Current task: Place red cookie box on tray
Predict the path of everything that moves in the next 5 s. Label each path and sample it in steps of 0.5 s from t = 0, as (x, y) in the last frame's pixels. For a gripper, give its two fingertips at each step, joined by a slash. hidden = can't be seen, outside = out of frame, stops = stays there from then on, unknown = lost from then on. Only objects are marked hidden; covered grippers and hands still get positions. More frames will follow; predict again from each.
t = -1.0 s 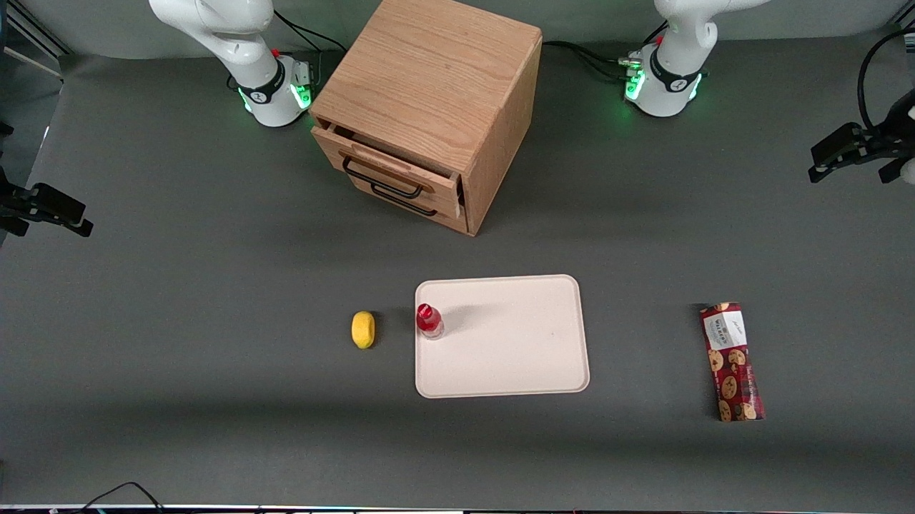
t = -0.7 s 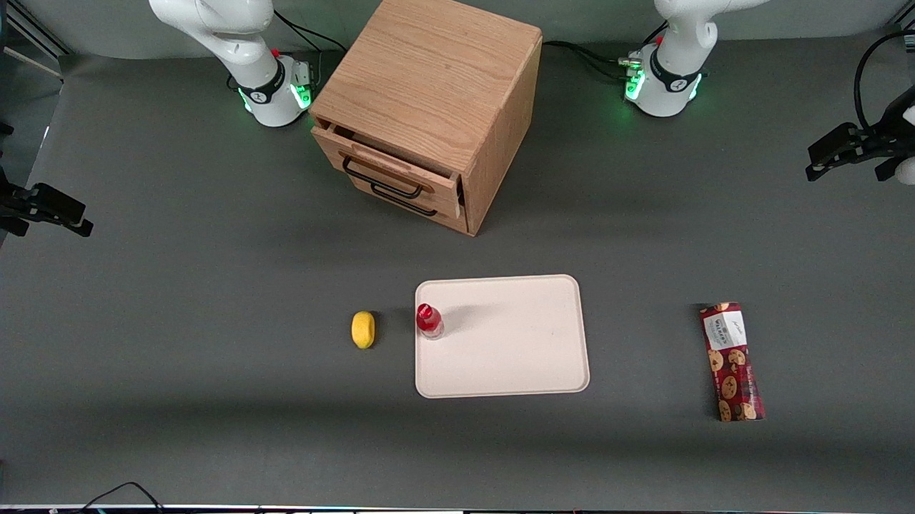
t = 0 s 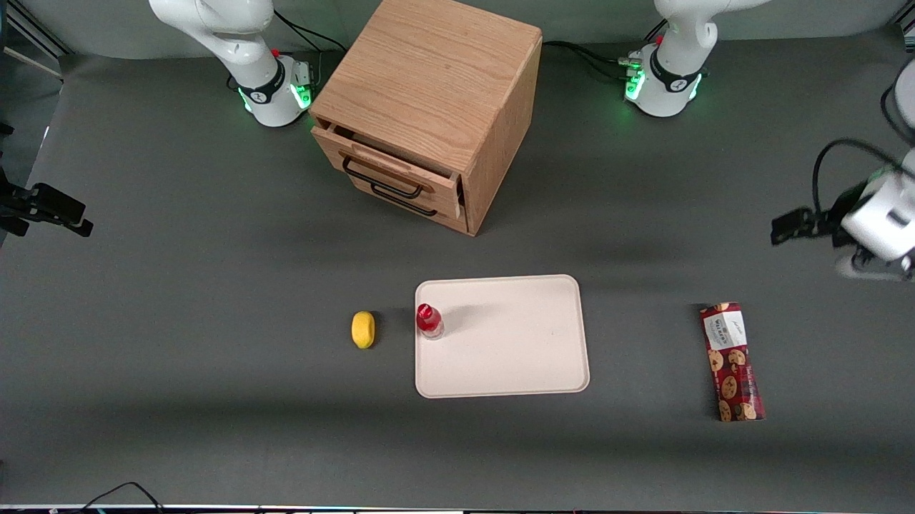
red cookie box: (732, 361) (732, 361) (732, 361) (732, 362) (732, 358) (709, 345) (649, 333) (588, 320) (568, 317) stops
gripper: (774, 244)/(830, 246) (733, 335)/(781, 338) (715, 368)/(759, 371) (718, 374)/(741, 376) (723, 372)/(732, 373) (722, 355)/(729, 356) (637, 328)/(643, 328) (572, 327)/(578, 327) (564, 328)/(569, 328) (568, 331)/(574, 331) (556, 343)/(590, 340)

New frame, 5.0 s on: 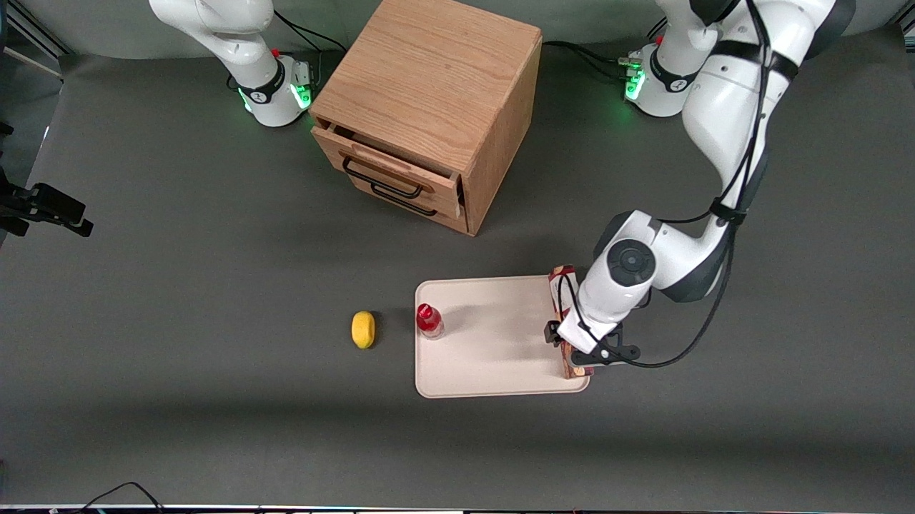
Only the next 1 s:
gripper: (557, 343)/(589, 340) (648, 321)/(697, 314) (772, 245)/(831, 241)

